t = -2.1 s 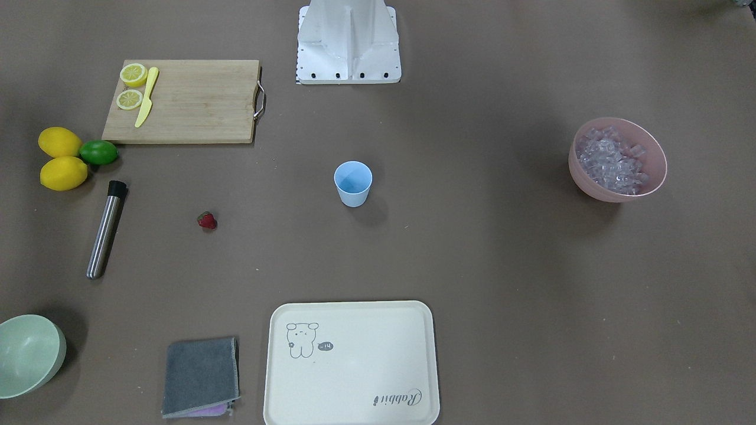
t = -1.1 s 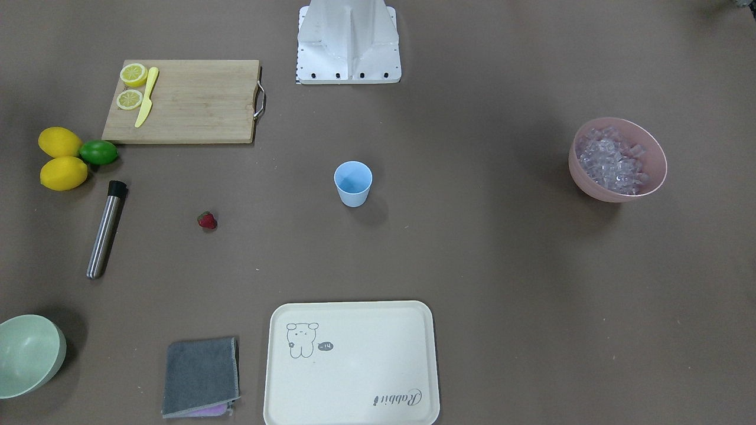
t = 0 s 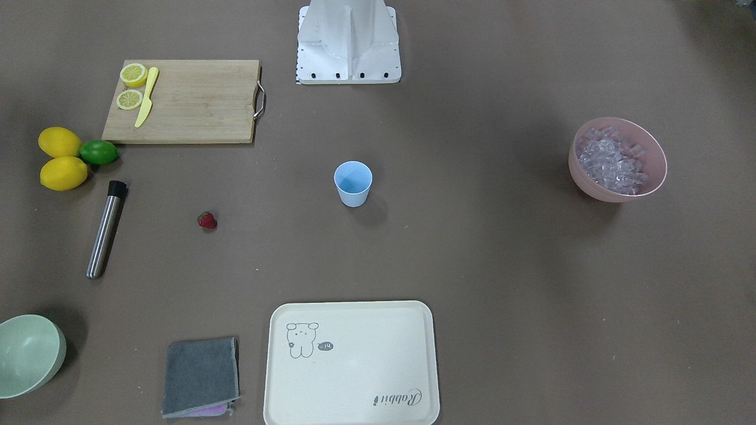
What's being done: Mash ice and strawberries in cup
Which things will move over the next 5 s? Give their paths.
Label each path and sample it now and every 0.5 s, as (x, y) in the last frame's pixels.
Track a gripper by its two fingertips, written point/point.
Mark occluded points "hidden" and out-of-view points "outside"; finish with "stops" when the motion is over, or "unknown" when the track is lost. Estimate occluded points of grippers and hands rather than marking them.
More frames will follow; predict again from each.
robot's left gripper: outside outside outside/(711, 215) (679, 214)/(634, 193) (651, 187)/(614, 161) (643, 173)/(610, 147) (640, 171)/(609, 146) (635, 172)/(604, 146) (637, 177)/(605, 151) (628, 173)/(609, 158) (627, 173)/(608, 158)

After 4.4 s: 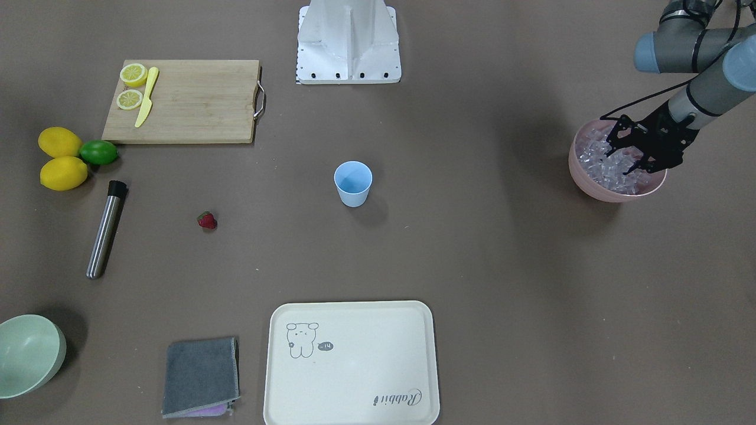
clear ice cube: (617, 163) (622, 164) (627, 164) (632, 165) (611, 172) (554, 175) (490, 173) (425, 160) (361, 146) (356, 155) (356, 165)
robot's left gripper: (630, 174)/(608, 157) (627, 173)/(608, 158) (632, 174)/(614, 159) (644, 175)/(625, 159) (622, 184)/(604, 165) (551, 194)/(533, 173) (475, 187)/(457, 166) (404, 173)/(386, 153) (362, 160)/(345, 142) (352, 170)/(334, 152) (360, 187)/(342, 170)

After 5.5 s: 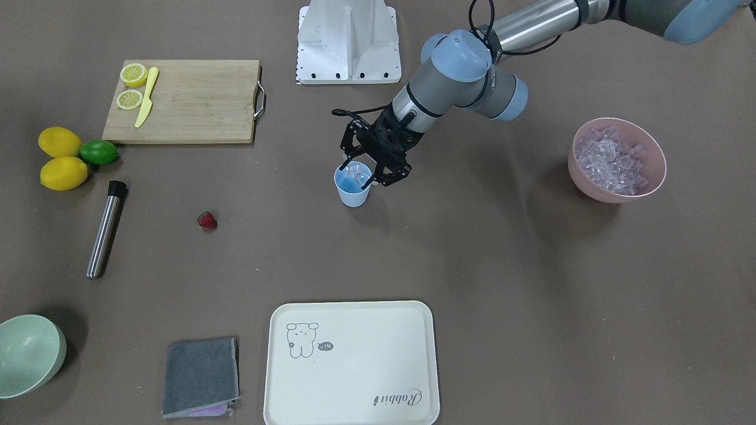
robot's left gripper: (361, 187)/(342, 170) (365, 187)/(339, 163) (377, 185)/(344, 154) (436, 196)/(403, 162) (512, 210)/(480, 173) (596, 215)/(565, 177) (648, 201)/(619, 166) (665, 190)/(638, 157) (671, 187)/(646, 156) (664, 185)/(642, 156) (651, 180)/(632, 153)

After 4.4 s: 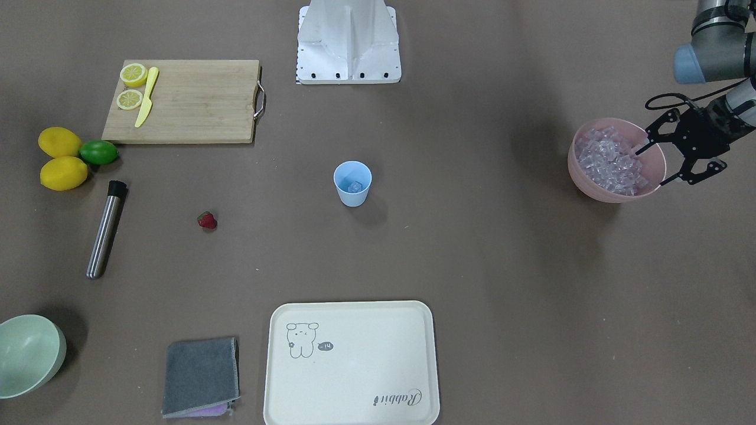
clear ice cube: (624, 163) (624, 163) (624, 163) (624, 163) (624, 163) (624, 163) (625, 169) (626, 177) (585, 178) (511, 173) (437, 169)
robot's left gripper: (666, 185)/(643, 157) (653, 180)/(634, 153) (646, 176)/(628, 149) (639, 176)/(622, 150) (635, 173)/(622, 152) (629, 169)/(623, 159) (632, 171)/(625, 161) (635, 183)/(628, 172) (615, 199)/(607, 187) (546, 199)/(538, 187) (441, 179)/(433, 169)

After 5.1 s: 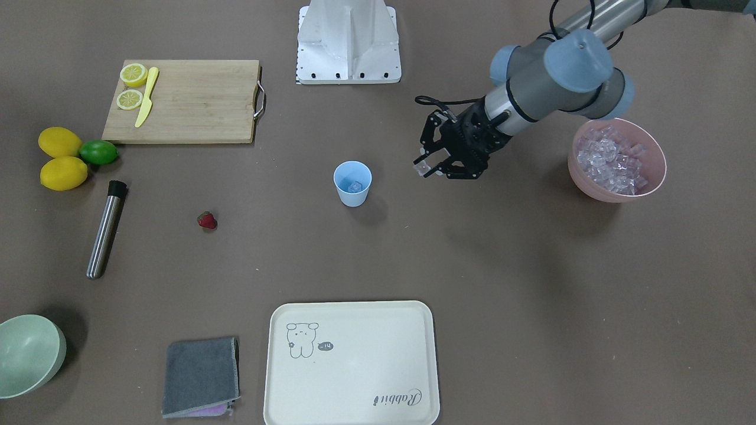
clear ice cube: (422, 168) (394, 165) (366, 163) (358, 170) (354, 180) (352, 187) stops
robot's left gripper: (425, 175)/(417, 164) (380, 165)/(372, 155) (363, 169)/(355, 159) (357, 173)/(349, 163) (366, 180)/(342, 152) (410, 200)/(380, 165) (538, 239)/(501, 205) (721, 257)/(666, 230) outside outside outside
robot's right gripper: outside outside outside outside outside outside outside outside outside outside (78, 199)/(19, 209)

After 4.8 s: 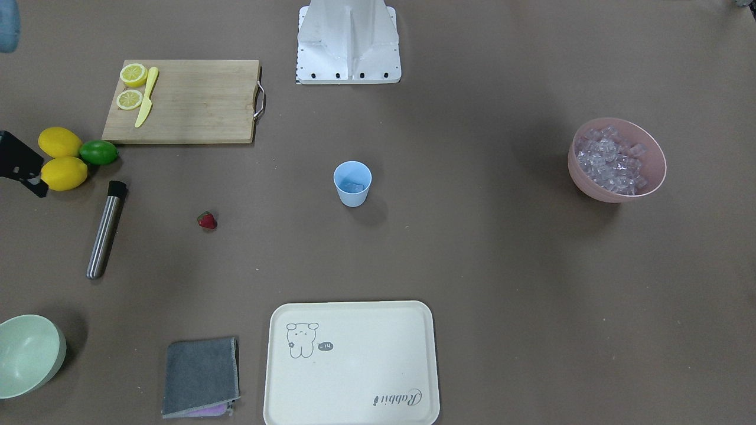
robot's right gripper: (44, 194)/outside (129, 203)/(72, 215) (189, 194)/(138, 207) (214, 194)/(168, 207) (228, 217)/(186, 229) (229, 220)/(190, 232) (220, 222)/(195, 230) (220, 221)/(193, 229) (217, 224)/(204, 228) (212, 227)/(199, 231) (202, 230)/(187, 235)

